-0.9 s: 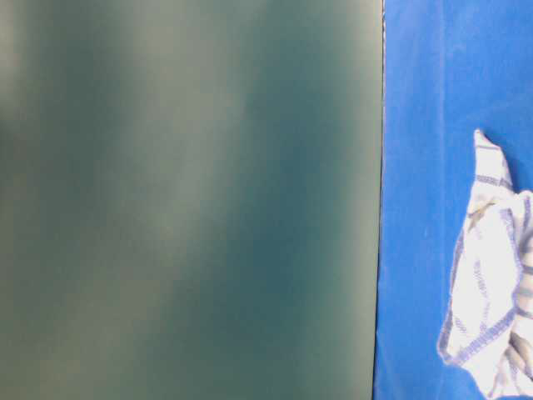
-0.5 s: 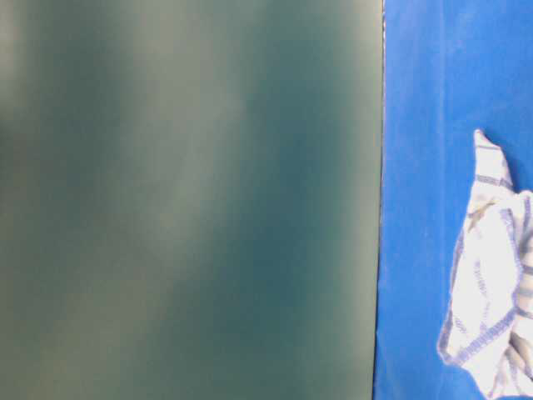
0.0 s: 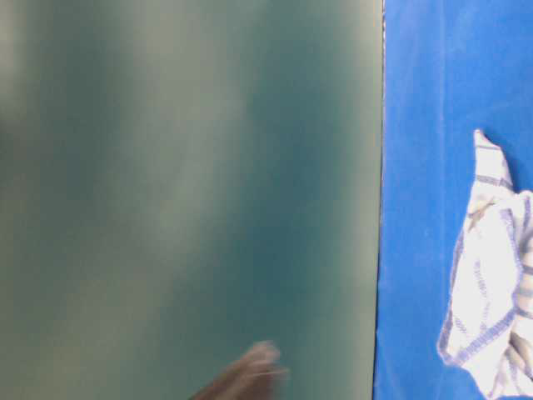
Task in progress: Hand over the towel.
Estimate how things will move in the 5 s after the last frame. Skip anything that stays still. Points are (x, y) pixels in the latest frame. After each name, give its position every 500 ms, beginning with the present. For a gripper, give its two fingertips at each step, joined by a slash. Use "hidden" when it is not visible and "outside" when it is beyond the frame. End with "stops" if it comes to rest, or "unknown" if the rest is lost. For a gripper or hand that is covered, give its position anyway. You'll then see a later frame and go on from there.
white towel with blue stripes: (498, 288) (501, 281) (504, 274) (390, 226) (224, 192) (168, 189) (167, 186) (171, 213) (176, 230) (180, 231) (180, 224)
left gripper: outside (525, 320)/(481, 310) (527, 311)/(499, 306) (376, 257)/(366, 258) (187, 229)/(190, 234) (128, 235)/(134, 242) (120, 235)/(127, 242) (111, 240)/(118, 246) (104, 240)/(112, 245) (90, 243)/(109, 253) (71, 258)/(103, 271)
right gripper: outside outside outside outside outside outside (127, 122)/(145, 117) (151, 207)/(162, 193) (166, 238)/(172, 227) (162, 234)/(168, 225) (152, 220)/(159, 212)

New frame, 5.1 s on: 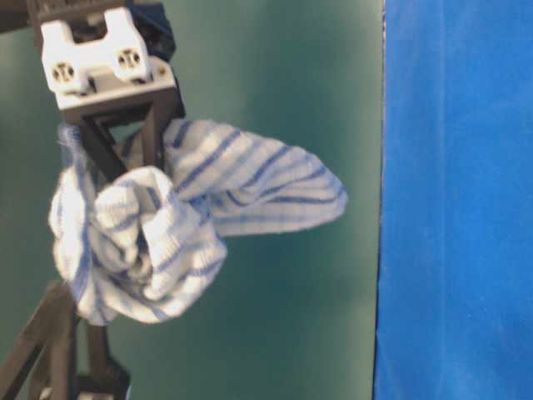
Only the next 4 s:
white towel with blue stripes: (171, 215) (257, 210) (412, 226) (489, 240) (491, 243) stops
left gripper: (62, 283)/(95, 290) (40, 329)/(73, 317) (36, 346)/(69, 327) (40, 346)/(73, 327) (42, 346)/(75, 326) (38, 348)/(71, 328) (38, 348)/(71, 328) outside outside
right gripper: (147, 205)/(153, 198) (224, 203)/(228, 196) (398, 226)/(399, 220) (487, 242)/(479, 233) (485, 243)/(468, 230) (265, 195)/(276, 185) (147, 109)/(157, 117) outside outside

